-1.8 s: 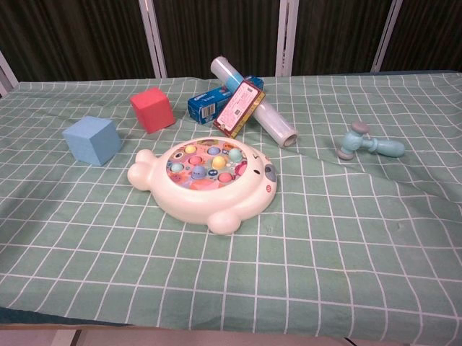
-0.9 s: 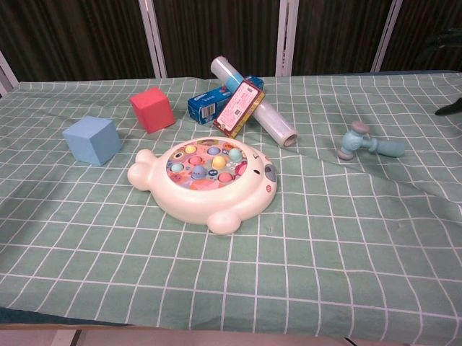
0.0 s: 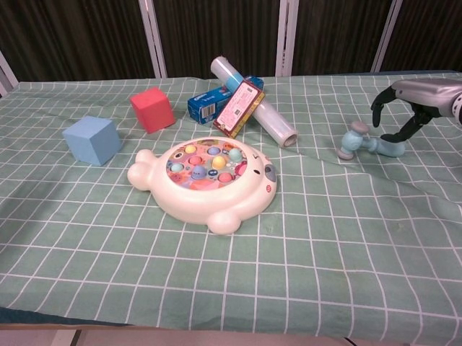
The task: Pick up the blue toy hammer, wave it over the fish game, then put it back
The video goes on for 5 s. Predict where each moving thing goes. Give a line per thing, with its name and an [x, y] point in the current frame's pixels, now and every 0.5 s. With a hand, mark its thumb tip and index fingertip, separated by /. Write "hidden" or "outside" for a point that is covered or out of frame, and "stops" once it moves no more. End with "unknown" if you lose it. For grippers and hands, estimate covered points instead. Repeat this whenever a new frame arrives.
blue toy hammer: [368, 143] [368, 143] [368, 143] [368, 143] [369, 143] [369, 143] [369, 143] [358, 124] [316, 98] [253, 105] [227, 136]
right robot hand: [380, 136]/[376, 127] [370, 142]/[367, 135] [366, 145]/[365, 138] [364, 145]/[365, 138] [364, 146]/[366, 138] [364, 147]/[366, 138] [363, 147]/[365, 138] [353, 129]/[354, 119] [310, 105]/[310, 93] [247, 113]/[241, 101] [222, 143]/[215, 132]

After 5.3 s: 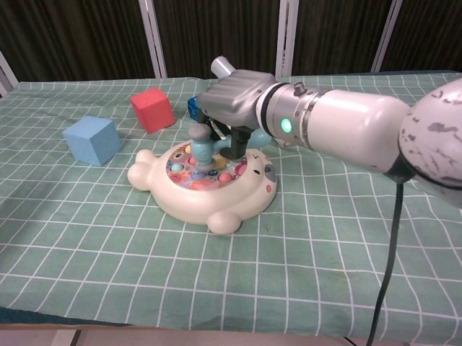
blue toy hammer: [225, 144] [230, 130] [243, 141] [250, 126] [263, 127] [308, 93] [360, 118] [373, 142] [373, 151] [375, 155] [379, 154]
right robot hand: [220, 151]/[214, 140] [223, 138]/[217, 126] [236, 149]/[230, 136] [242, 132]/[238, 121] [257, 133]/[253, 121] [300, 100]/[299, 88] [351, 124]/[352, 113] [364, 148]/[365, 136] [363, 157]/[364, 145] [363, 162]/[366, 147] [369, 162]/[375, 148]

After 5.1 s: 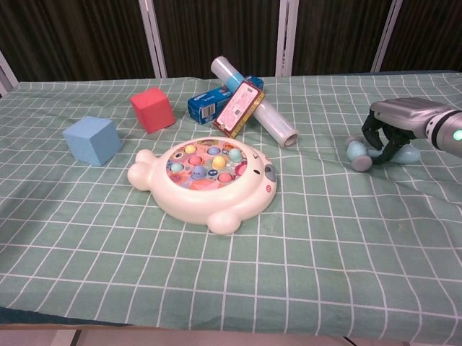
blue toy hammer: [380, 154] [381, 153] [378, 151] [373, 146] [369, 139] [362, 133] [355, 127] stops
right robot hand: [370, 161]/[378, 149] [371, 159]/[379, 146] [378, 156]/[377, 141] [374, 150]/[373, 135] [372, 143]/[370, 126] [370, 136]/[368, 119] [358, 128]/[360, 113] [356, 125]/[361, 110] [364, 113]/[366, 93] outside outside

